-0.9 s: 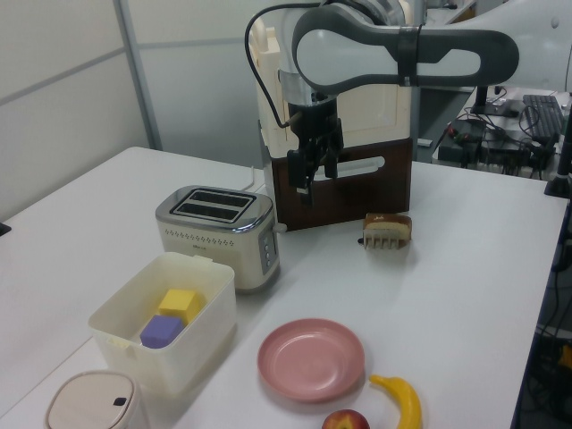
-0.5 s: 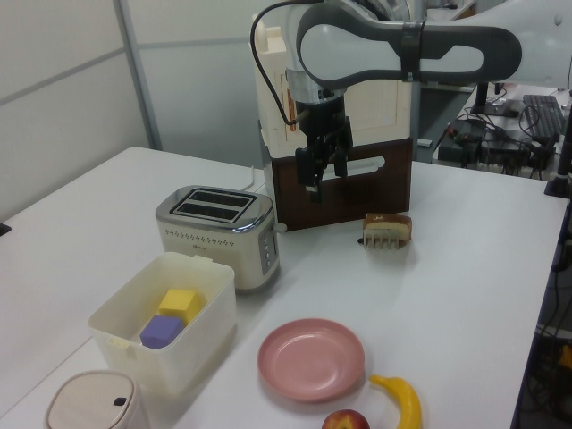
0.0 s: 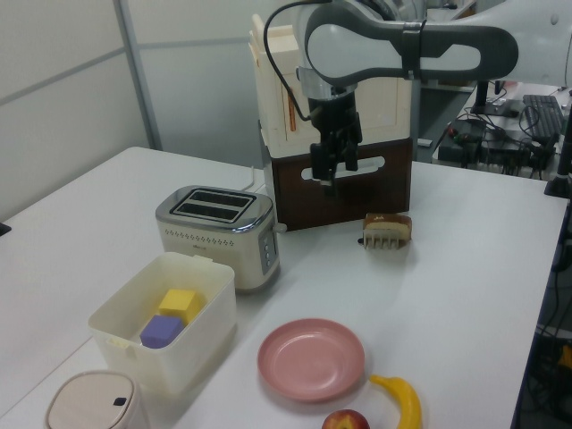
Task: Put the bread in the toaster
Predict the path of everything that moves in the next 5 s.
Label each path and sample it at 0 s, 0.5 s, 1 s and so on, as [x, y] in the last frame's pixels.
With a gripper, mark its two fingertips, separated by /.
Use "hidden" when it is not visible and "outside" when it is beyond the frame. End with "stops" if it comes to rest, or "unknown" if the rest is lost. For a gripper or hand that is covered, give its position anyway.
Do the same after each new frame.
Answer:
slice of bread: [387, 230] [387, 230] [387, 230] [387, 229] [386, 225] [385, 229] [386, 229] [386, 229] [387, 225] [365, 202] [312, 179]
gripper: [352, 171]/[332, 194] [380, 172]/[367, 198] [394, 197]/[382, 223] [398, 204]/[387, 232] [392, 212]/[388, 225] [381, 184]/[379, 190] [385, 181]/[377, 202] [385, 206]/[378, 230] [386, 218]/[385, 222] [366, 186]/[365, 189] [312, 172]/[310, 174]

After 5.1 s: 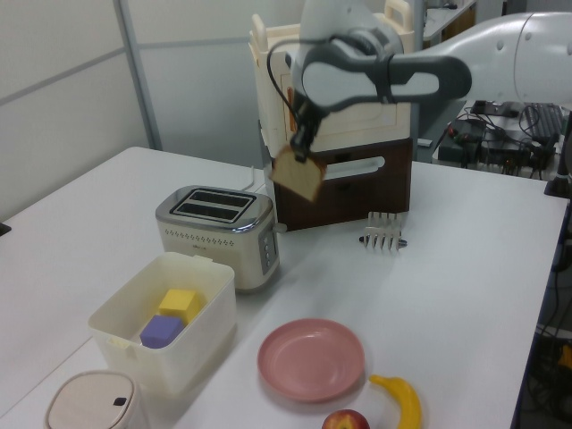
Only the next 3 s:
slice of bread: [299, 173] [256, 135] [220, 167] [218, 188] [215, 198] [209, 206] [210, 206]
gripper: [303, 158]/[301, 160] [264, 117]/[261, 119] [229, 154]/[226, 156] [224, 177]/[222, 179] [229, 184]/[221, 191] [233, 182]/[219, 195] [246, 186]/[229, 201]

